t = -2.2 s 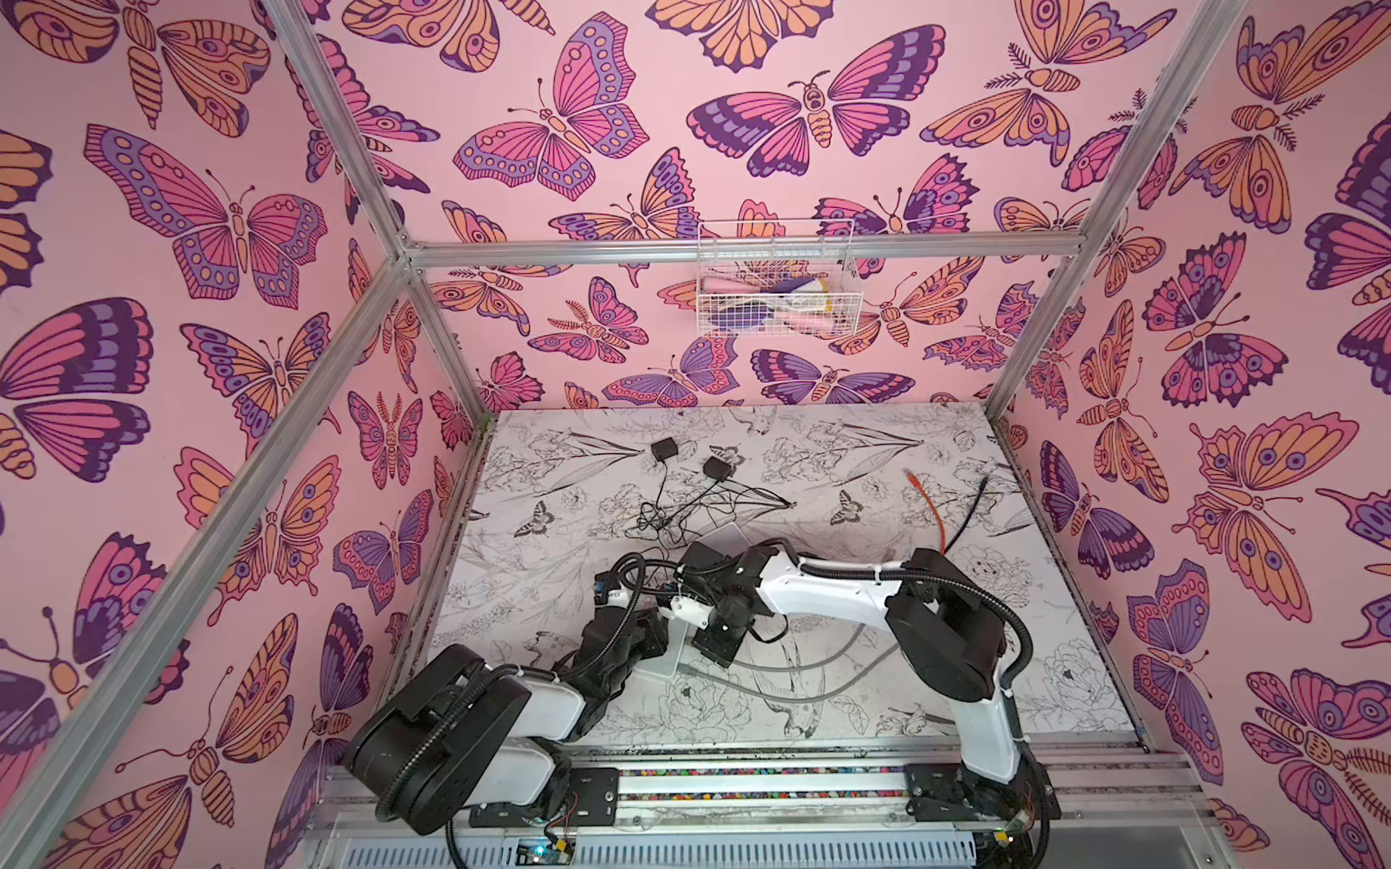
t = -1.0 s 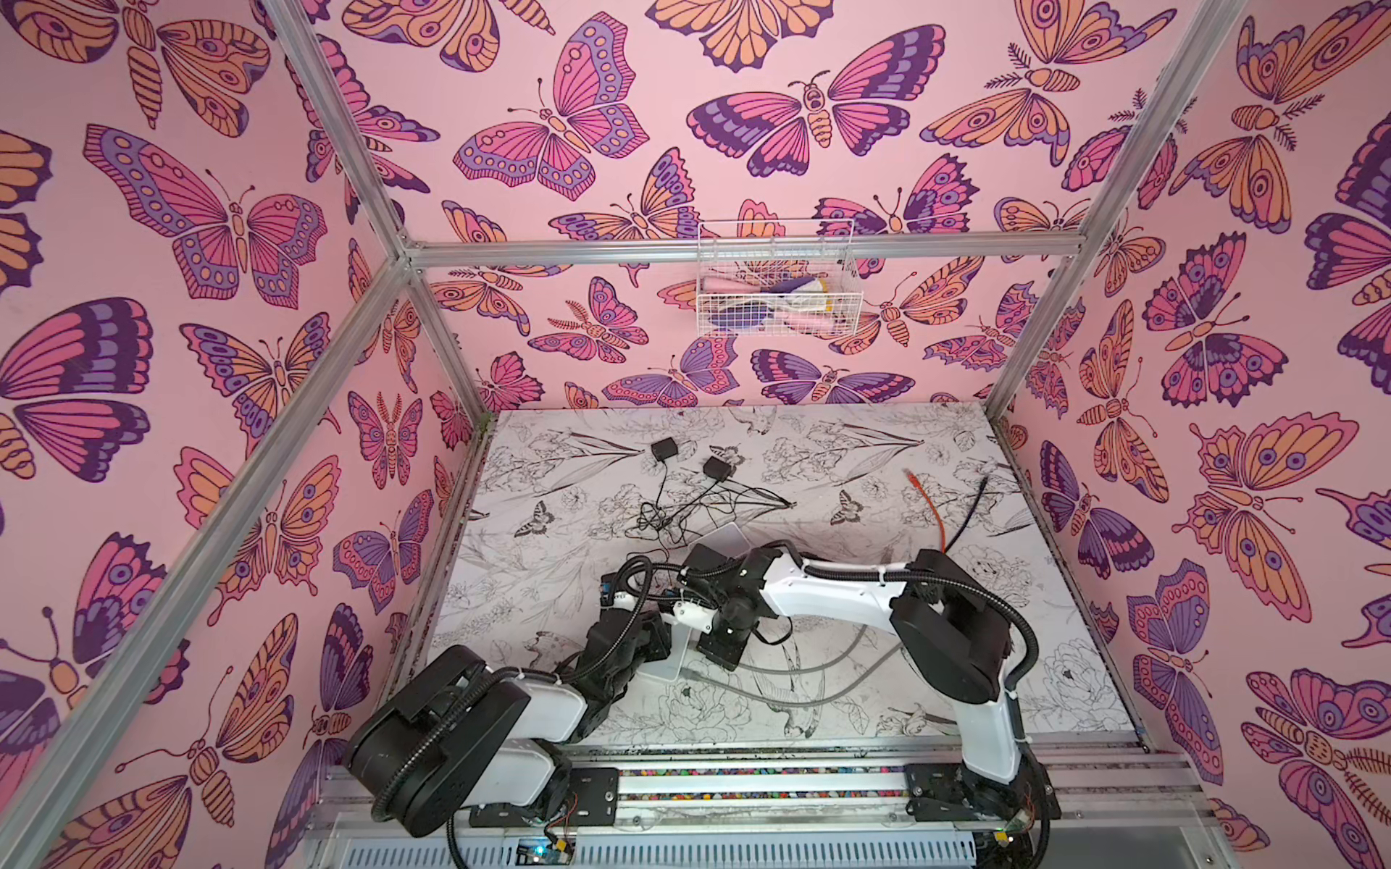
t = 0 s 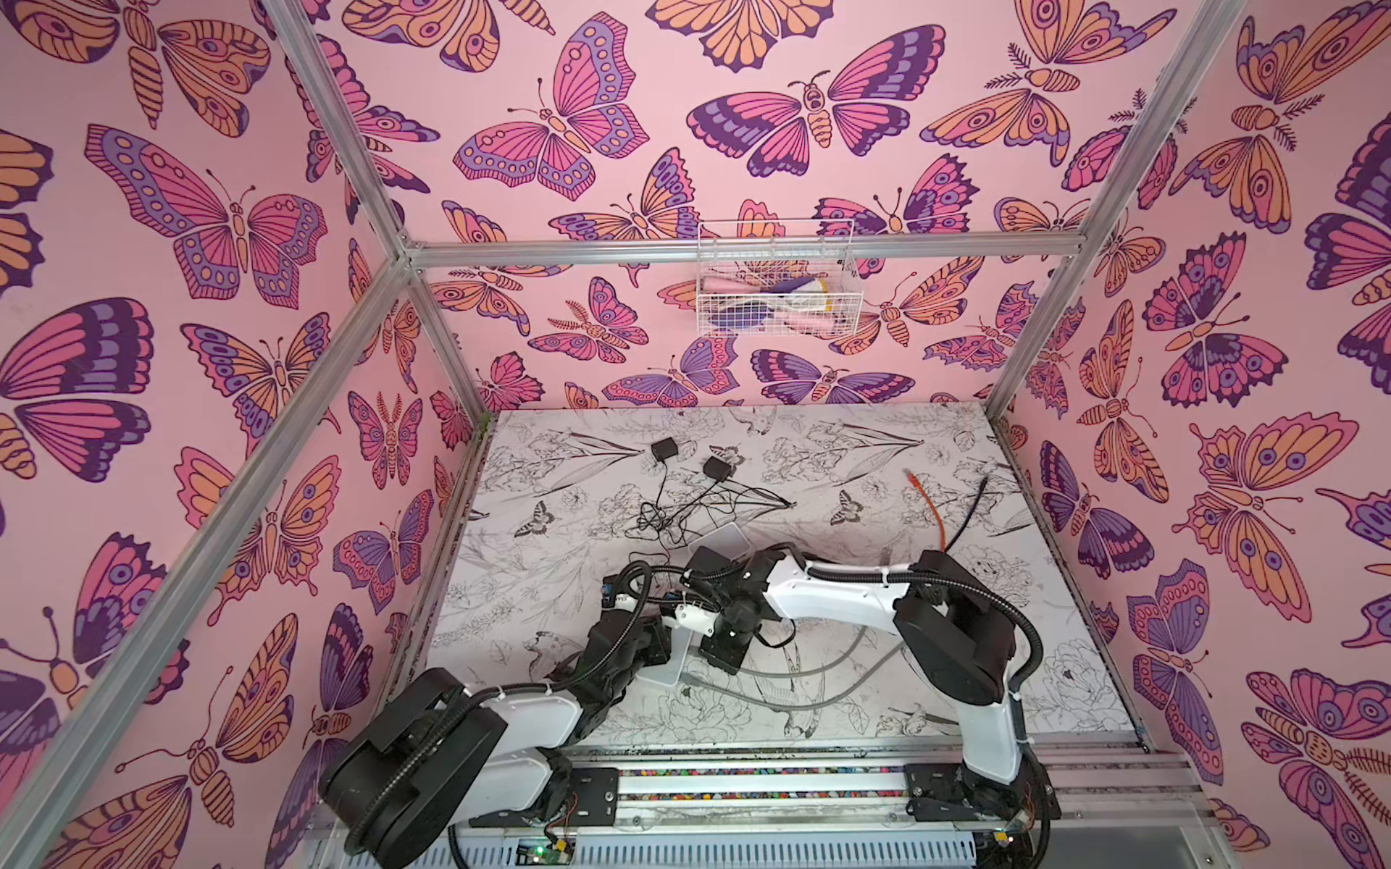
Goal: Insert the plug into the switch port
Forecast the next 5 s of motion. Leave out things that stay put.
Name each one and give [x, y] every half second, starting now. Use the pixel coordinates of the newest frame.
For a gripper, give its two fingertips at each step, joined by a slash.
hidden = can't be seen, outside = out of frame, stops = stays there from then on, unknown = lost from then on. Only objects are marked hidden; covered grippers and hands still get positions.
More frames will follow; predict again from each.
gray ethernet cable: [832, 660] [832, 663] [832, 663] [832, 663] [832, 661] [828, 651] [826, 645] [826, 645] [826, 645] [822, 641] [815, 634]
gray ethernet cable: [822, 702] [822, 706] [822, 708] [822, 708] [822, 707] [822, 701] [822, 697] [822, 697] [822, 697] [819, 677] [815, 648]
robot's left gripper: [655, 622]/[673, 619] [659, 621]/[676, 618] [659, 622]/[676, 620] [658, 624]/[674, 622] [649, 626]/[667, 624] [638, 614]/[669, 610] [642, 616]/[673, 615] [711, 666]/[739, 683] [775, 715]/[798, 739] [783, 696]/[807, 718] [764, 626]/[791, 647]
robot's right gripper: [710, 663]/[710, 661] [711, 665]/[711, 663] [711, 666]/[712, 665] [710, 667]/[711, 666] [706, 666]/[706, 665] [680, 614]/[686, 599] [723, 607]/[733, 593] [796, 542]/[814, 538] [842, 543]/[861, 544] [843, 551]/[863, 551] [831, 542]/[851, 540]

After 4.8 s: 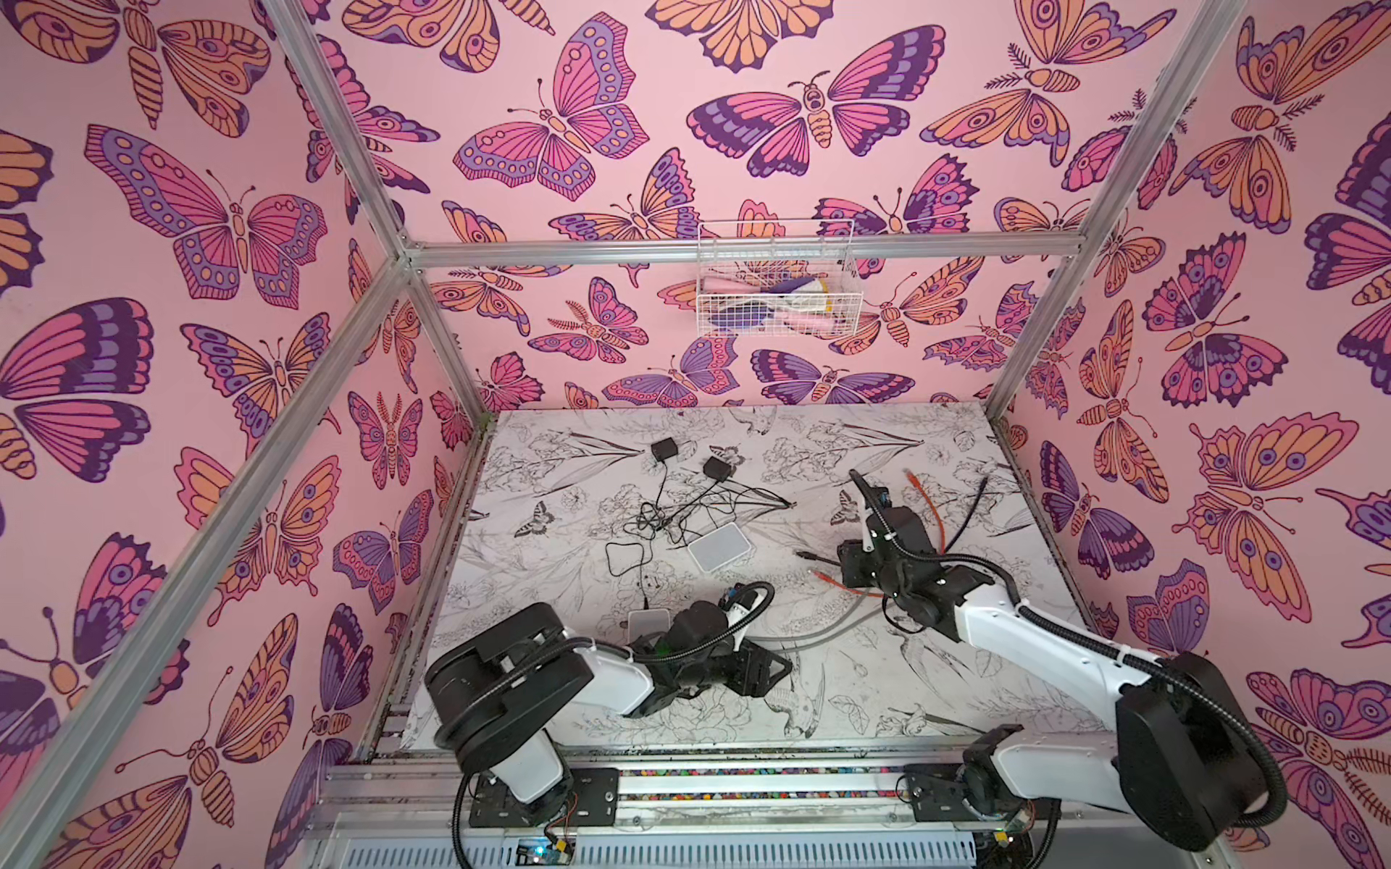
black power adapter with cord and plug: [719, 500] [719, 500] [719, 500] [719, 500] [719, 500] [719, 500] [719, 497] [715, 487] [709, 474] [698, 502] [695, 506]
robot's left gripper: [765, 654]/[791, 668] [696, 556]/[733, 571] [692, 550]/[733, 568] [707, 533]/[745, 556] [702, 537]/[735, 559] [709, 538]/[740, 560] [713, 546]/[737, 564] [687, 490]/[720, 515] [705, 546]/[731, 574] [726, 554]/[746, 592] [731, 552]/[749, 593]
robot's right gripper: [839, 549]/[860, 549] [802, 532]/[820, 528] [767, 474]/[787, 463] [782, 506]/[799, 494] [782, 499]/[789, 493] [781, 507]/[782, 506] [779, 511]/[780, 510] [786, 467]/[787, 467] [745, 455]/[745, 454] [736, 509]/[736, 507] [731, 527]/[731, 525]

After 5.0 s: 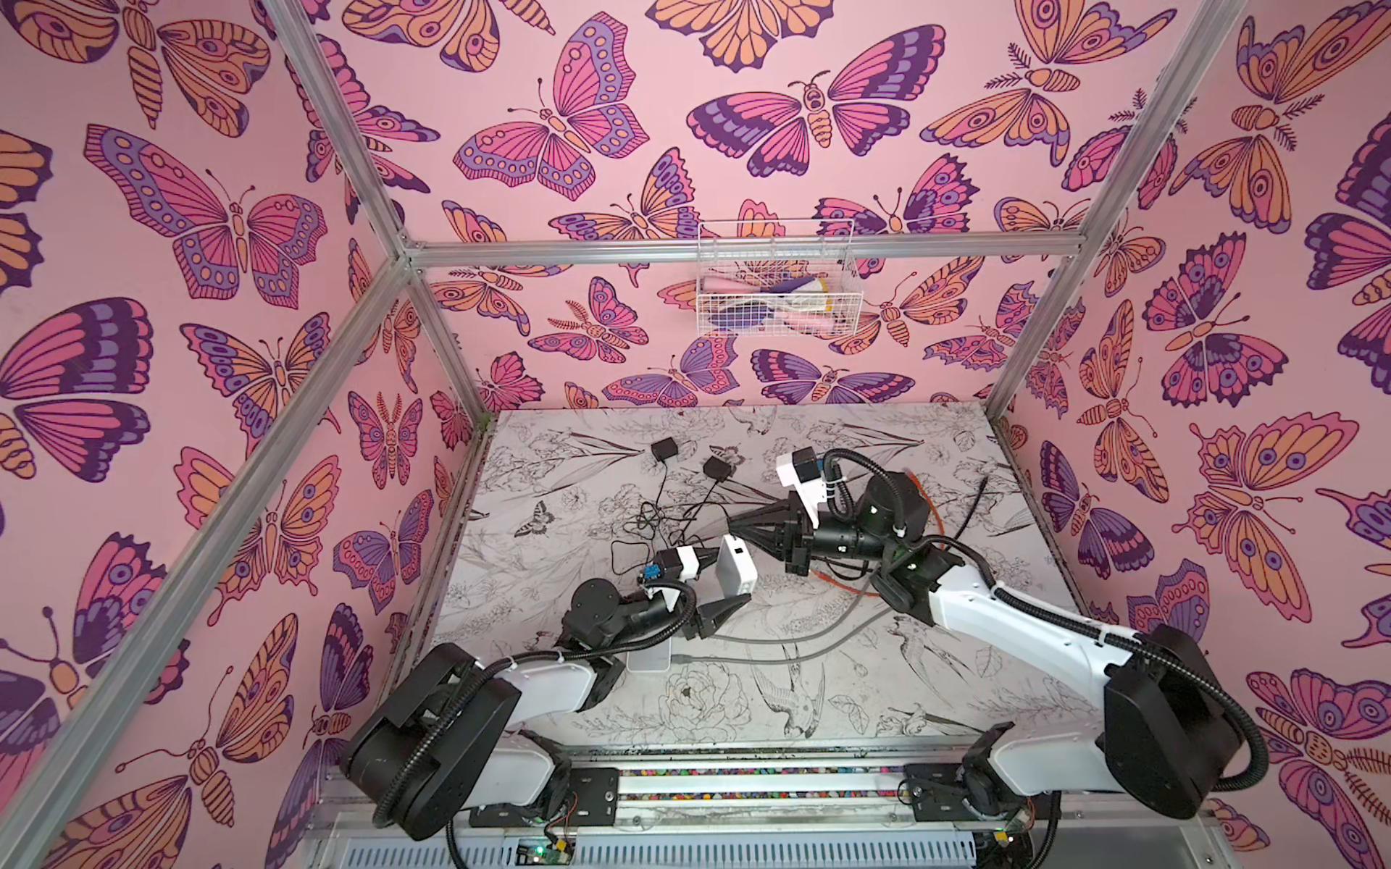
white network switch: [735, 571] [735, 571] [736, 571] [732, 571] [730, 569] [727, 569] [717, 573] [713, 575] [661, 498] [564, 517] [488, 534]
black power adapter with cord and plug: [695, 506] [695, 509] [695, 511] [693, 511] [693, 511] [693, 511] [690, 517] [675, 538] [670, 547] stops
robot's left gripper: [731, 552]/[749, 593] [730, 552]/[748, 592] [734, 555]/[752, 593] [725, 552]/[746, 590] [723, 552]/[746, 588] [721, 554]/[743, 590] [715, 558]/[737, 594] [706, 561]/[730, 597] [656, 495]/[691, 521] [551, 532]/[589, 519] [470, 547]/[513, 523]
robot's right gripper: [731, 527]/[731, 525] [736, 536]/[737, 534] [737, 540]/[738, 538] [739, 539]/[739, 537] [736, 540]/[737, 537] [733, 541]/[734, 539] [733, 554]/[741, 537] [742, 584]/[745, 555] [743, 558]/[758, 540] [675, 562]/[694, 548] [591, 595]/[612, 586]

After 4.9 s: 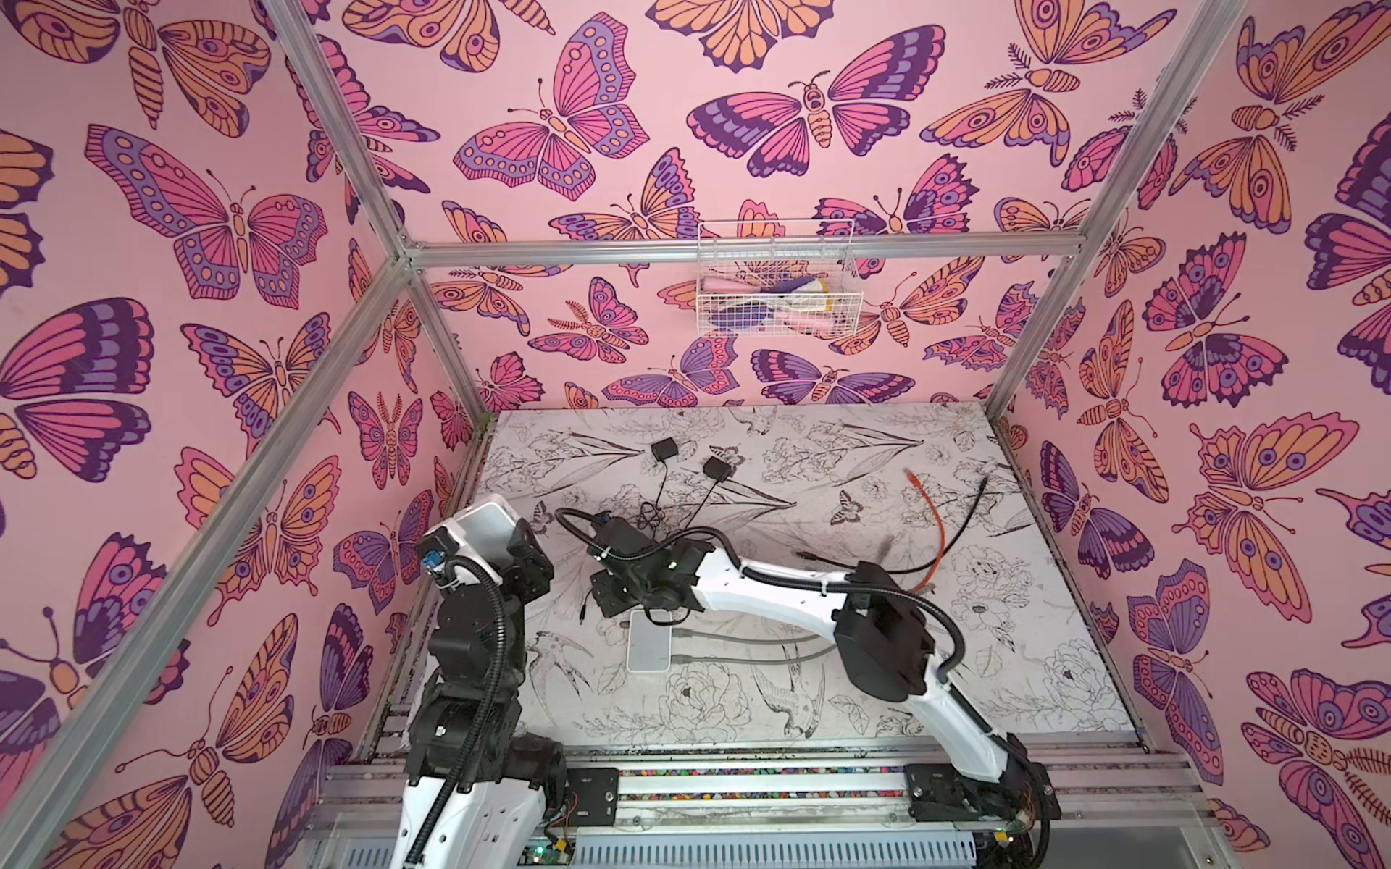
white network switch: [491, 532] [476, 539] [479, 539] [482, 539] [488, 538] [505, 536] [528, 534] [545, 535] [598, 541] [675, 584] [702, 614]
gray ethernet cable: [815, 634] [815, 634] [815, 634] [815, 634] [817, 636] [827, 647] [839, 658] stops
gray ethernet cable: [815, 652] [815, 652] [815, 652] [815, 652] [816, 655] [822, 671] [830, 686] stops
black power adapter with cord and plug: [665, 547] [665, 547] [665, 547] [668, 546] [678, 540] [694, 527] [703, 516] stops
robot's left gripper: [478, 545]/[521, 523] [466, 552]/[509, 528] [469, 552]/[512, 529] [472, 553]/[515, 530] [474, 553]/[517, 531] [497, 550]/[540, 533] [522, 541]/[563, 529] [531, 544]/[571, 534] [577, 539]/[612, 539] [689, 593]/[715, 627] [702, 591]/[724, 632]
robot's right gripper: [593, 592]/[614, 583] [581, 602]/[602, 594] [575, 613]/[594, 605] [600, 608]/[608, 604] [628, 594]/[629, 593] [689, 572]/[691, 571] [704, 549]/[706, 549] [667, 545]/[669, 545] [695, 484]/[696, 484] [725, 518]/[726, 517] [744, 529]/[745, 528]

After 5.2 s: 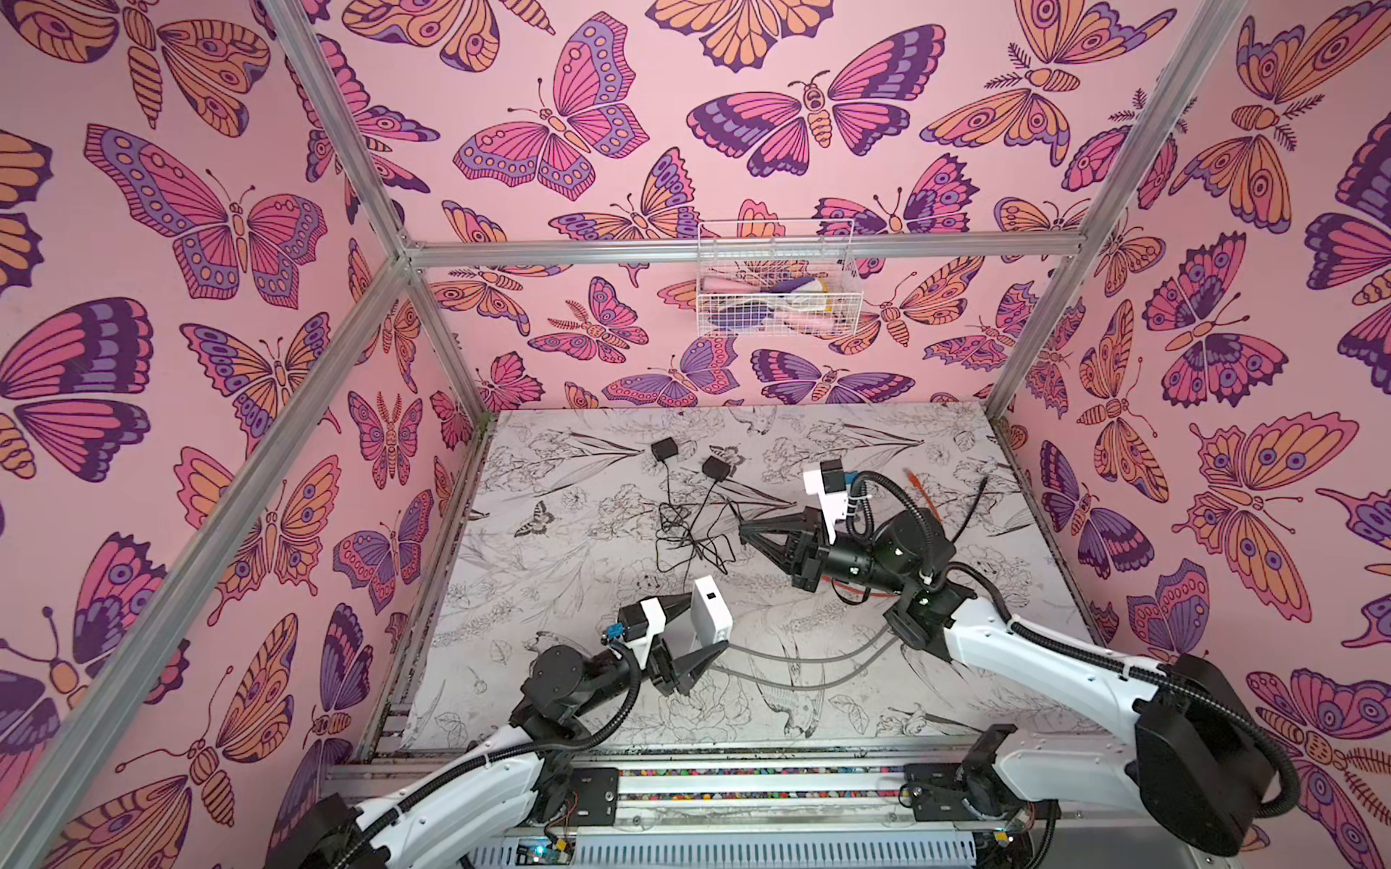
robot's right gripper: [742, 530]/[742, 529] [732, 535]/[732, 533] [725, 555]/[725, 554] [715, 582]/[715, 580] [713, 591]/[712, 589] [711, 593]/[710, 591] [707, 589]/[707, 587] stops

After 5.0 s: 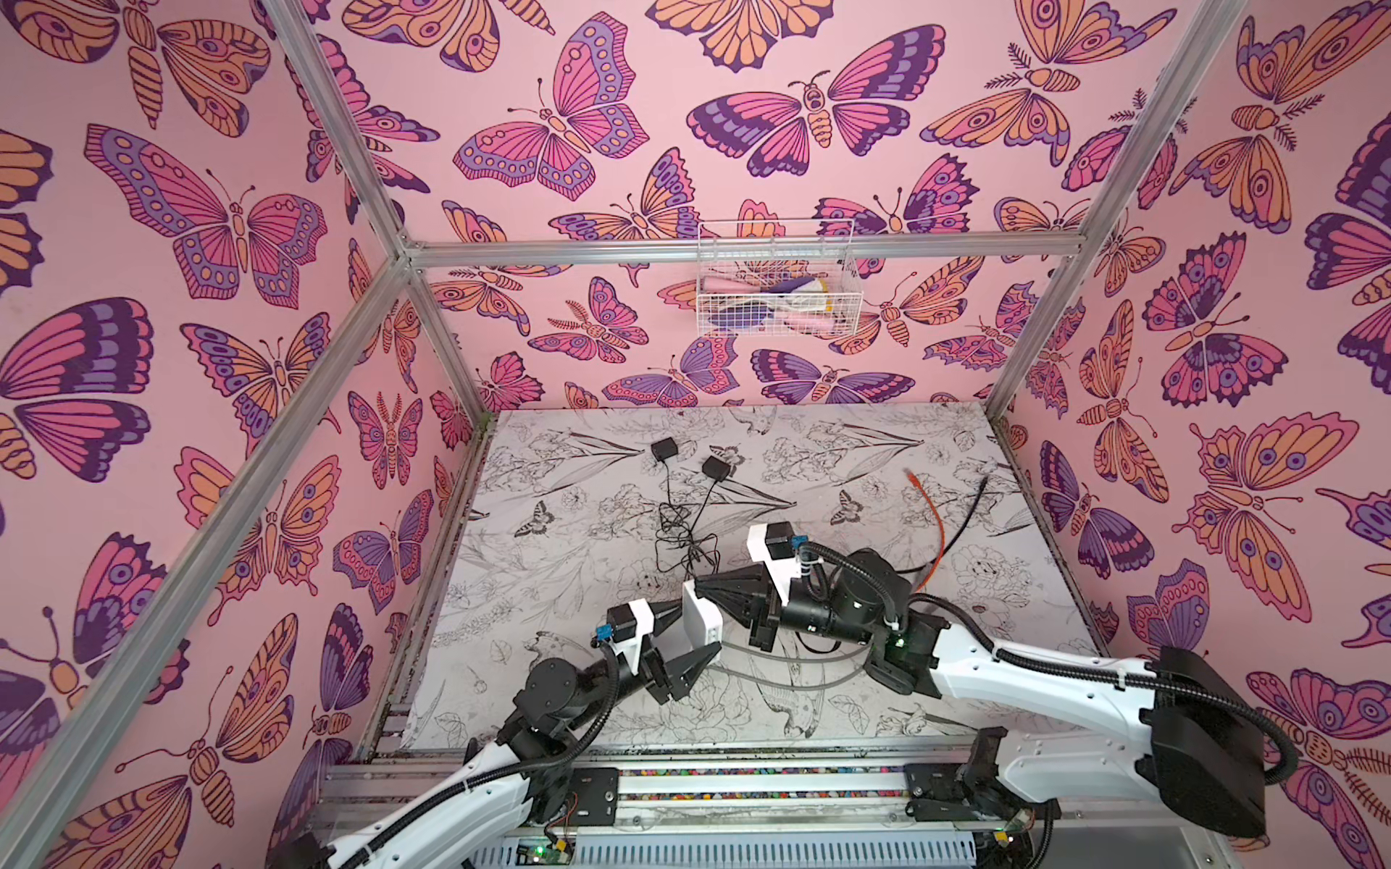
white network switch: [693, 621] [690, 620] [690, 614] [706, 591] [722, 567] [766, 542] [747, 547] [723, 541] stops
robot's left gripper: [693, 599]/[716, 638] [686, 599]/[711, 637] [680, 596]/[707, 631] [672, 588]/[701, 624] [708, 556]/[740, 582] [765, 546]/[795, 561] [733, 540]/[765, 550] [699, 552]/[747, 561] [670, 538]/[716, 536] [660, 545]/[700, 543] [659, 547]/[695, 545]
robot's right gripper: [697, 588]/[698, 586] [697, 588]/[698, 586] [695, 584]/[696, 582] [714, 600]/[723, 579] [776, 573]/[794, 552] [837, 556]/[861, 546] [835, 561]/[859, 550] [827, 549]/[852, 537] [812, 552]/[831, 537] [818, 555]/[832, 544] [827, 560]/[840, 549]

